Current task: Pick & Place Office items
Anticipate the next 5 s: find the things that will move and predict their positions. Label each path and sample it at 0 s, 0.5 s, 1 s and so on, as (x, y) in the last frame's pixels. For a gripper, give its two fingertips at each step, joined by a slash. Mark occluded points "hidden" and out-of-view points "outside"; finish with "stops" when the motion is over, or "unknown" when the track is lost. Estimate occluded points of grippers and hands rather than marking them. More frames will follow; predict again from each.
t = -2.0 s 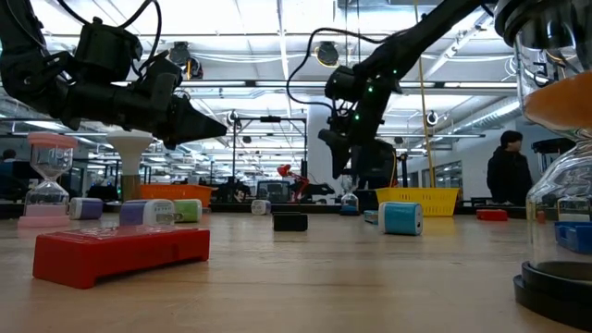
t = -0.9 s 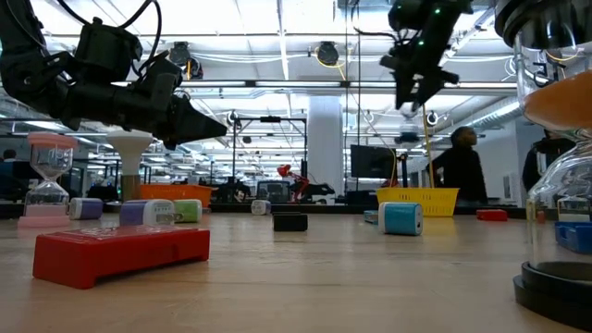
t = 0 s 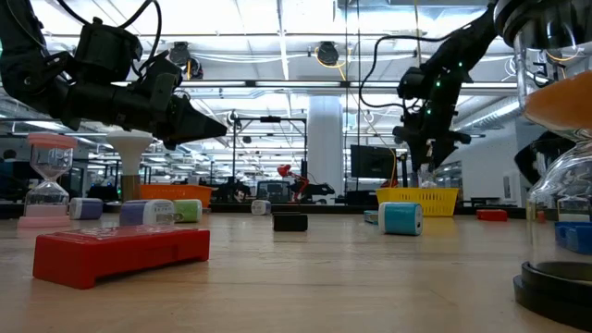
robot's left gripper: (227, 130)/(227, 129) (227, 130)/(227, 129) (227, 130)/(227, 129) (227, 130)/(227, 129) (227, 130)/(227, 129) (227, 130)/(227, 129) (227, 130)/(227, 129) (227, 129)/(227, 128) (240, 121)/(241, 119) (248, 140)/(248, 139) (238, 148)/(238, 147)
robot's right gripper: (418, 164)/(431, 164) (418, 171)/(431, 171) (418, 174)/(432, 173) (419, 172)/(434, 171) (418, 146)/(432, 145) (390, 114)/(394, 116) (389, 118)/(389, 119) (387, 115)/(387, 115) (387, 117)/(387, 117) (387, 117)/(387, 117) (377, 109)/(377, 109)

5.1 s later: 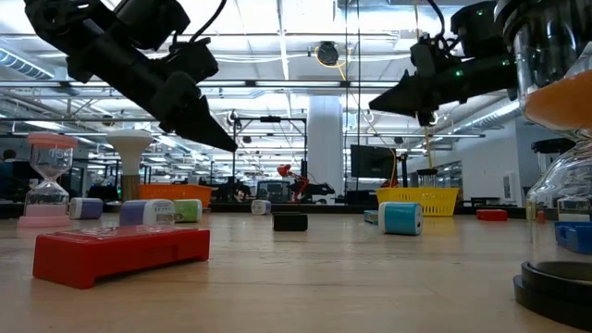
black stapler: (290, 222) (290, 222) (290, 222) (288, 221) (277, 218) (277, 218) (277, 218) (276, 218) (275, 217) (265, 211) (249, 212)
robot's left gripper: (237, 148)/(237, 148) (242, 127)/(242, 126) (275, 175)/(275, 175) (298, 194)/(300, 204) (260, 200)/(265, 215) (272, 201)/(280, 205) (270, 210)/(279, 214) (273, 215)/(280, 219) (271, 216)/(278, 220) (262, 208)/(268, 211) (222, 203)/(231, 206)

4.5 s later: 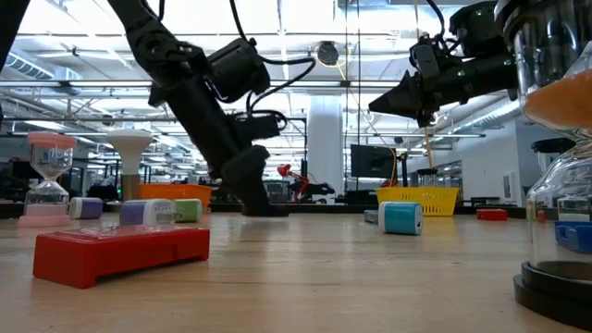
black stapler: (265, 211) (249, 212) (232, 212) (226, 213) (226, 209) (218, 185) (186, 152) (179, 180) hidden hidden hidden
robot's left gripper: (262, 208)/(268, 211) (222, 203)/(231, 206) (221, 207)/(230, 211) (221, 207)/(232, 212) (220, 219)/(227, 223) (215, 184)/(218, 187) (185, 148)/(183, 153) (181, 177)/(176, 182) (180, 191)/(174, 196) (184, 189)/(177, 195) (184, 188)/(181, 191)

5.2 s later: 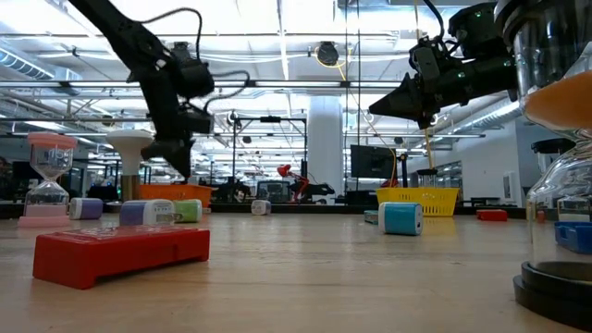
purple and white USB charger: (147, 214) (147, 214) (147, 214) (147, 214) (147, 214) (147, 214) (147, 214) (190, 194) (266, 136) (279, 153) (291, 169)
robot's left gripper: (189, 175)/(189, 176) (205, 129)/(205, 129) (231, 125)/(231, 125) (236, 123)/(237, 123) (212, 154)/(213, 153) (181, 157)/(158, 154) (163, 220)/(126, 232) (203, 198)/(188, 202) (277, 146)/(270, 141) (303, 170)/(301, 165) (300, 181)/(301, 178)
robot's right gripper: (375, 107)/(375, 107) (375, 107)/(375, 107) (375, 107)/(375, 107) (375, 107)/(375, 107) (375, 107)/(375, 107) (374, 106)/(374, 106) (374, 106)/(374, 106) (374, 106)/(374, 106) (373, 99)/(373, 100) (355, 116)/(355, 116) (335, 145)/(336, 149)

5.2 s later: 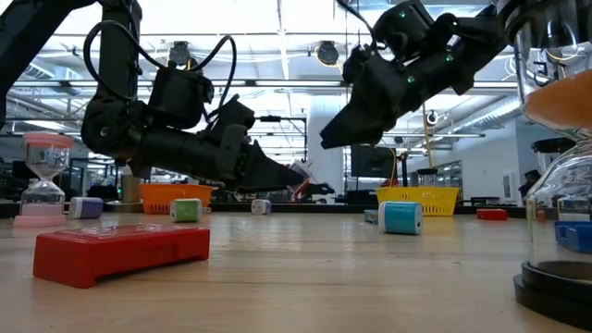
purple and white USB charger: (296, 176) (296, 176) (296, 176) (302, 185) (309, 194) (342, 203) (350, 211) stops
robot's left gripper: (299, 183)/(301, 179) (299, 182)/(301, 179) (299, 182)/(301, 179) (299, 183)/(301, 179) (294, 192)/(296, 188) (284, 195)/(288, 195) (284, 197)/(285, 200) (280, 163)/(280, 163) (233, 149)/(233, 149) stops
robot's right gripper: (332, 136)/(333, 145) (318, 152)/(319, 159) (318, 160)/(318, 164) (319, 162)/(319, 163) (332, 177)/(332, 178) (357, 184)/(357, 184) (360, 185)/(360, 185) (347, 156)/(353, 157) (342, 152)/(342, 152) (348, 143)/(349, 144) (358, 176)/(356, 176)

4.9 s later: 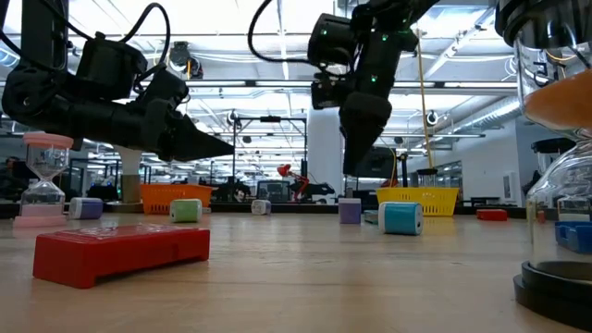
purple and white USB charger: (350, 211) (350, 211) (350, 211) (352, 207) (361, 187) (390, 142) hidden hidden hidden hidden hidden
robot's right gripper: (358, 170)/(358, 171) (355, 179)/(351, 179) (362, 197)/(356, 196) (362, 206)/(358, 205) (361, 202)/(359, 201) (416, 121)/(417, 127) (548, 83)/(548, 93) outside outside outside outside

